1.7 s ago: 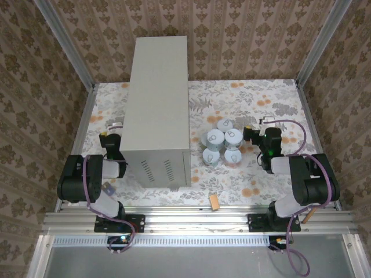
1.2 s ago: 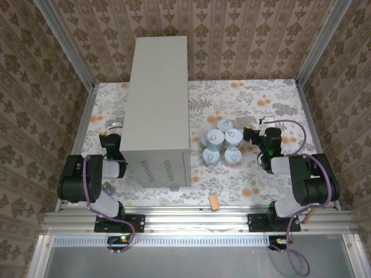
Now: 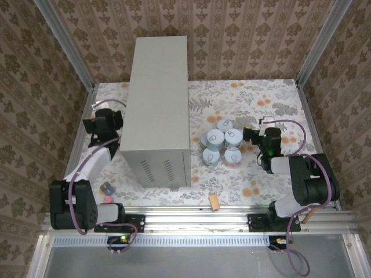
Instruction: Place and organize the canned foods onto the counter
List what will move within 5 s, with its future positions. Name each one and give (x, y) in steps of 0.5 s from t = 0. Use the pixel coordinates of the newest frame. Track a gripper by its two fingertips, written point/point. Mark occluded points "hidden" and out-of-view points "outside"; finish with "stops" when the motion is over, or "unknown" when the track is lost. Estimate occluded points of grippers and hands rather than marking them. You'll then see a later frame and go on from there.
light blue pull-tab can: (233, 139) (233, 139) (233, 139) (233, 139) (233, 139) (233, 139) (233, 139) (233, 139) (233, 138) (234, 136) (237, 129)
robot's left gripper: (90, 119)/(112, 114) (77, 114)/(101, 105) (78, 113)/(105, 107) (108, 99)/(133, 103) (148, 108)/(168, 123) (177, 119)/(194, 139) (199, 120)/(214, 143) (200, 120)/(216, 143) (202, 121)/(218, 144) (203, 121)/(219, 144) (201, 118)/(217, 141)
robot's right gripper: (248, 127)/(268, 127) (247, 127)/(267, 127) (248, 115)/(269, 116) (241, 124)/(264, 123) (238, 143)/(261, 141) (229, 147)/(250, 144) (226, 144)/(246, 141) (228, 138)/(247, 135) (227, 136)/(244, 133) (228, 136)/(244, 133) (233, 128)/(248, 125)

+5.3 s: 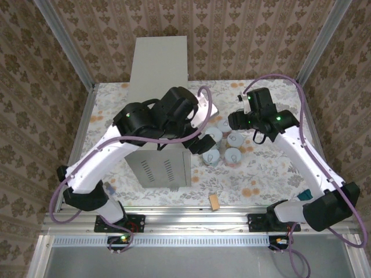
light blue pull-tab can: (238, 118) (232, 103) (224, 105) (215, 108) (207, 110) (206, 107) (206, 105) (203, 103) (191, 98) (172, 90) (153, 82)
robot's left gripper: (194, 117)/(211, 140) (171, 113)/(190, 135) (166, 117)/(182, 142) (179, 108)/(194, 135) (186, 104)/(200, 130) (193, 100)/(207, 124) (196, 102)/(208, 120) (195, 101)/(206, 118) (184, 96)/(197, 111) (162, 85)/(176, 97) (144, 82)/(159, 89)
robot's right gripper: (233, 119)/(250, 116) (224, 105)/(240, 100) (209, 106)/(222, 98) (200, 118)/(209, 108) (197, 118)/(208, 108) (196, 114)/(208, 104) (196, 111)/(209, 103) (195, 109)/(208, 102) (192, 109)/(207, 99) (199, 112)/(216, 99) (210, 129)/(227, 114)

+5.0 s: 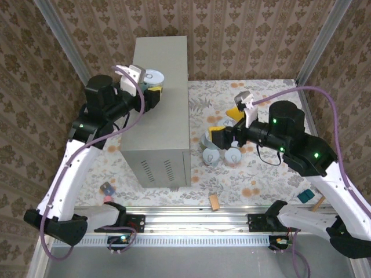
light blue pull-tab can: (153, 82) (152, 87) (150, 91) (150, 93) (150, 93) (146, 83) (142, 70) (144, 58) (146, 49) (147, 46) (147, 46)
robot's left gripper: (144, 81)/(159, 89) (143, 90)/(157, 96) (142, 91)/(157, 98) (142, 91)/(158, 99) (142, 91)/(157, 98) (140, 81)/(154, 86) (134, 68)/(147, 73) (137, 56)/(149, 61) (139, 48)/(151, 53) (141, 44)/(153, 49) (141, 43)/(154, 49)
robot's right gripper: (209, 129)/(226, 114) (215, 135)/(232, 119) (215, 135)/(232, 119) (214, 135)/(232, 119) (215, 135)/(232, 119) (214, 137)/(232, 121) (216, 137)/(233, 121) (217, 137)/(234, 121) (216, 139)/(234, 123) (219, 138)/(238, 124) (219, 138)/(238, 125)

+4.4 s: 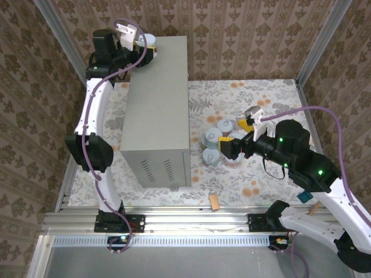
light blue pull-tab can: (213, 138) (213, 138) (213, 138) (213, 138) (213, 138) (213, 138) (213, 138) (214, 137) (215, 135) (217, 132) (217, 127)
robot's left gripper: (141, 45)/(152, 50) (141, 43)/(154, 49) (139, 46)/(157, 54) (132, 52)/(151, 60) (121, 62)/(143, 73) (142, 102)/(159, 121) (167, 125)/(178, 149) (185, 120)/(198, 145) (187, 115)/(201, 139) (188, 116)/(202, 140) (185, 116)/(200, 139)
robot's right gripper: (219, 138)/(238, 124) (219, 138)/(238, 125) (219, 138)/(238, 125) (217, 137)/(236, 126) (214, 135)/(236, 129) (210, 141)/(231, 136) (208, 143)/(228, 140) (206, 142)/(226, 139) (207, 142)/(224, 139) (209, 139)/(223, 136) (213, 131)/(227, 127)

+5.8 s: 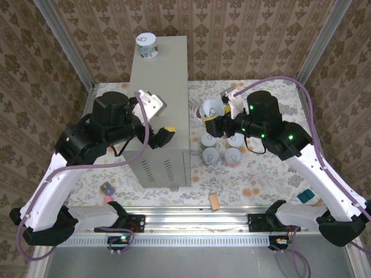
light blue pull-tab can: (212, 111) (198, 112) (183, 114) (169, 115) (165, 114) (164, 115) (165, 111) (166, 96) (167, 80) (168, 64) (169, 54)
robot's left gripper: (153, 107)/(172, 128) (144, 110)/(163, 130) (138, 112)/(158, 132) (134, 113)/(155, 133) (130, 114)/(151, 133) stops
robot's right gripper: (205, 121)/(217, 113) (196, 117)/(207, 108) (182, 120)/(192, 109) (168, 124)/(179, 111) (163, 125)/(175, 110) (160, 127)/(174, 110) (160, 123)/(173, 107) (162, 107)/(174, 95) (162, 75)/(175, 66) (165, 62)/(179, 54) (164, 64)/(181, 55)

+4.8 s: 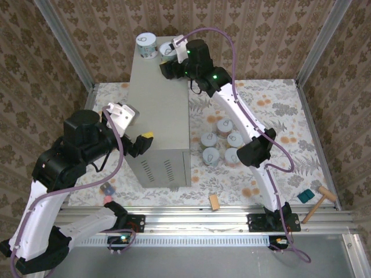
light blue pull-tab can: (169, 54) (169, 53) (169, 53) (170, 49) (172, 46) stops
robot's right gripper: (164, 64)/(180, 55) (164, 65)/(181, 56) (167, 66)/(183, 58) (167, 60)/(183, 53) (166, 57)/(183, 49) (167, 60)/(186, 51) (170, 61)/(186, 52) (168, 58)/(182, 51) stops

